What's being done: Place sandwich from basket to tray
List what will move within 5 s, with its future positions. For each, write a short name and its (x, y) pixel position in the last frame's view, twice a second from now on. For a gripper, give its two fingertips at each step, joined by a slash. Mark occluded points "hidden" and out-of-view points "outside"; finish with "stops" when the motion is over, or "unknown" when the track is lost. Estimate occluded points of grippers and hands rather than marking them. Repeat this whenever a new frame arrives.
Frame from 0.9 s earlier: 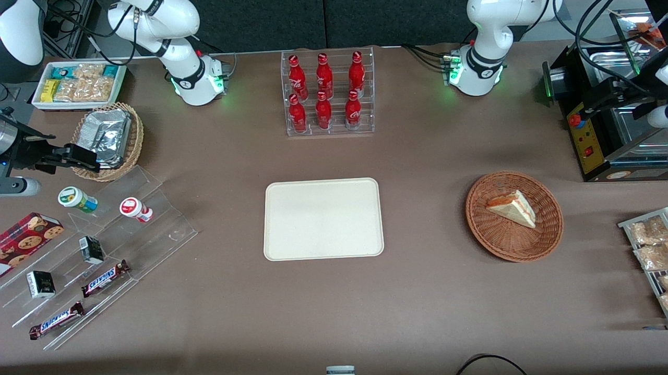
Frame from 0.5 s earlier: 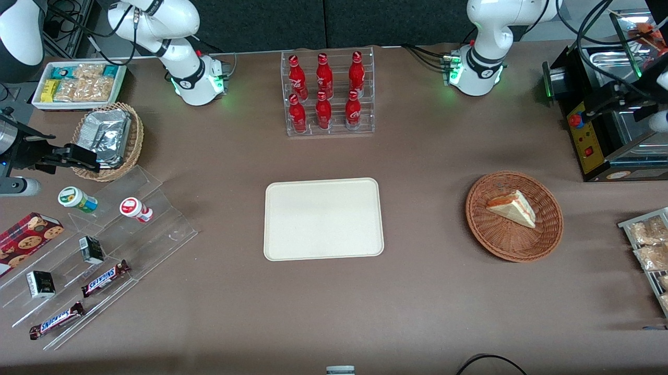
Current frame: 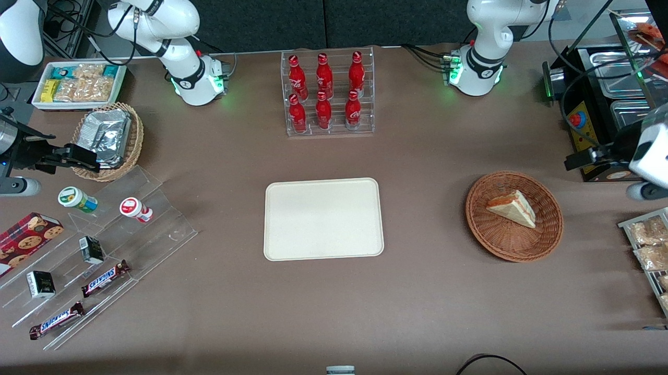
triangular sandwich: (514, 208) (514, 208) (514, 208) (514, 208) (514, 208) (514, 208) (513, 208) (511, 208) (515, 202) (489, 195) (430, 200)
gripper: (570, 164)/(610, 155) (555, 195)/(589, 180) (537, 204)/(554, 181) (525, 205)/(534, 180) (520, 207)/(526, 182) (513, 214)/(517, 189) (510, 213)/(514, 193) (511, 207)/(512, 202) (512, 194)/(514, 190) (488, 179)/(492, 175) (420, 180)/(425, 177)

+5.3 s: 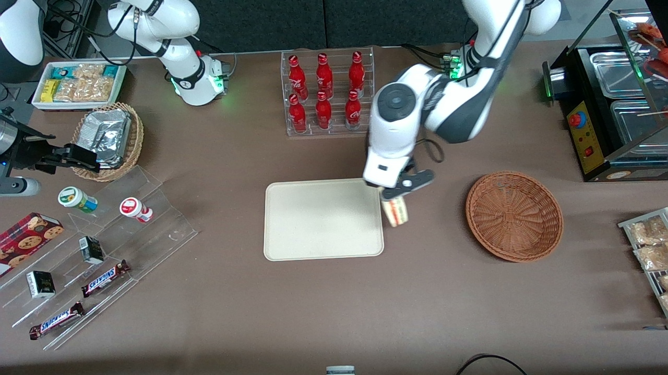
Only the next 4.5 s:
triangular sandwich: (394, 206) (372, 207) (351, 208) (341, 208) stops
gripper: (385, 186)/(390, 183) (350, 191)/(356, 189) (340, 195)/(345, 194) (338, 195)/(344, 194) (329, 197)/(348, 195) (343, 195)/(375, 189) (417, 181)/(452, 168) (506, 147)/(547, 135) (573, 90)/(620, 84) (579, 70)/(627, 68)

